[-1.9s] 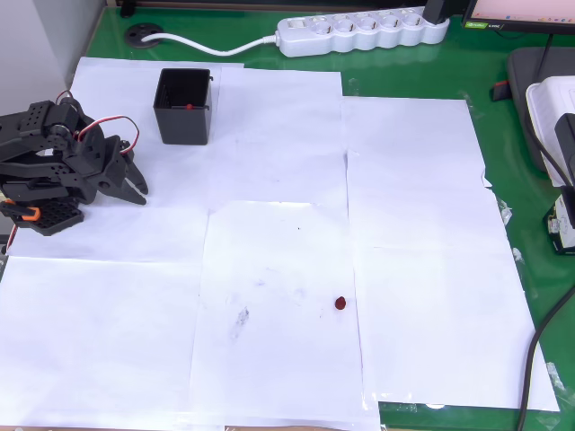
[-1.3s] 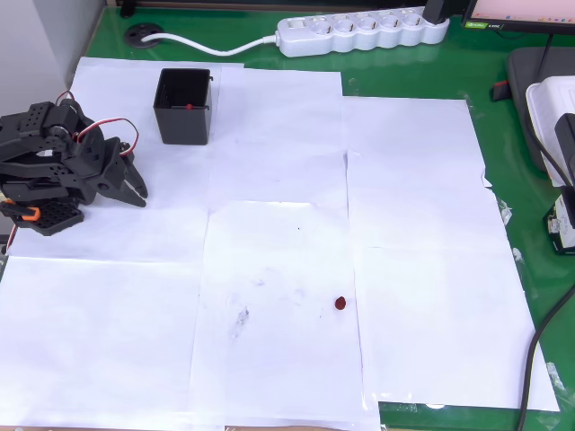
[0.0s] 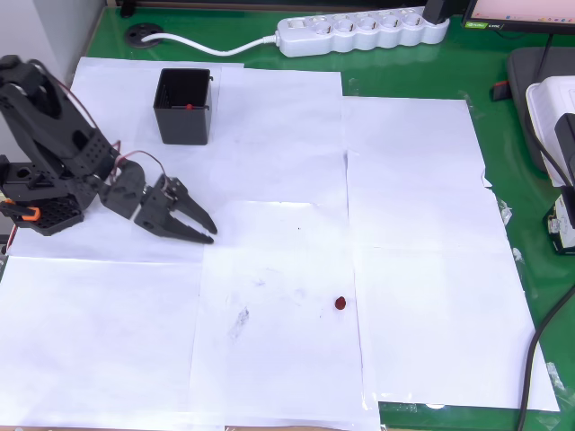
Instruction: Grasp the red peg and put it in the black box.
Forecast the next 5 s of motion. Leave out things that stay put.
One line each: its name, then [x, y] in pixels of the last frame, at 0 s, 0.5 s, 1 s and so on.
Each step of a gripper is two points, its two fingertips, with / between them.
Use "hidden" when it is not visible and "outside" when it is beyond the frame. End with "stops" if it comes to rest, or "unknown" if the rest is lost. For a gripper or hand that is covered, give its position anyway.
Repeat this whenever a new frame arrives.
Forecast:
black robot gripper: [212, 241]/[216, 232] [254, 283]/[257, 273] [284, 308]/[288, 298] [303, 317]/[307, 307] [312, 318]/[316, 309] [317, 319]/[328, 281] [318, 320]/[330, 257] [326, 322]/[337, 254] [333, 319]/[343, 251] [339, 315]/[347, 248] [341, 308]/[348, 242]

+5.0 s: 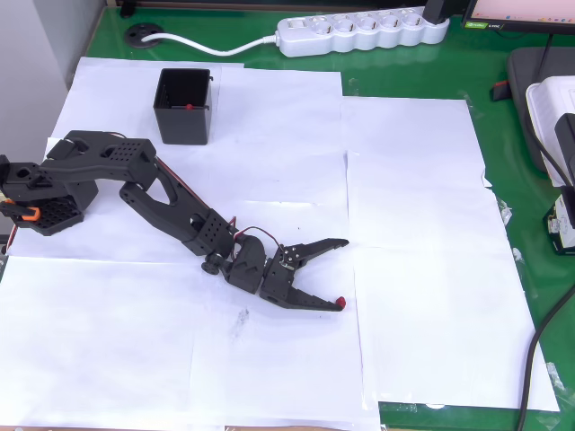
red peg: [341, 303] [341, 303] [341, 303] [341, 303] [341, 303] [341, 303] [341, 302] [342, 298] [343, 295] [334, 239] [284, 86]
black robot gripper: [341, 308]/[348, 242] [342, 307]/[350, 250] [342, 307]/[346, 282] [342, 307]/[344, 297] [340, 308]/[351, 273] [337, 309]/[349, 275] [339, 310]/[349, 277] [341, 306]/[347, 286] [342, 303]/[345, 290] [333, 246]/[336, 234] [281, 92]/[284, 81]

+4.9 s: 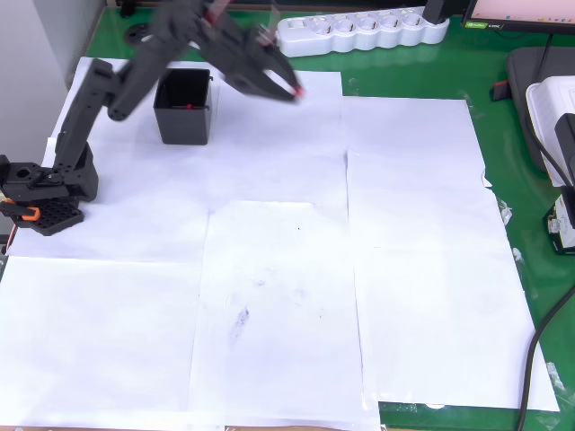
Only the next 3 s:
red peg: [297, 92] [229, 60] [182, 84] [190, 89] [179, 108] stops
black robot gripper: [295, 99]/[298, 87] [226, 66]/[228, 56] [178, 89]/[182, 77] [186, 94]/[190, 84] [179, 100]/[191, 65] [163, 143]/[172, 119] [148, 186]/[152, 172]

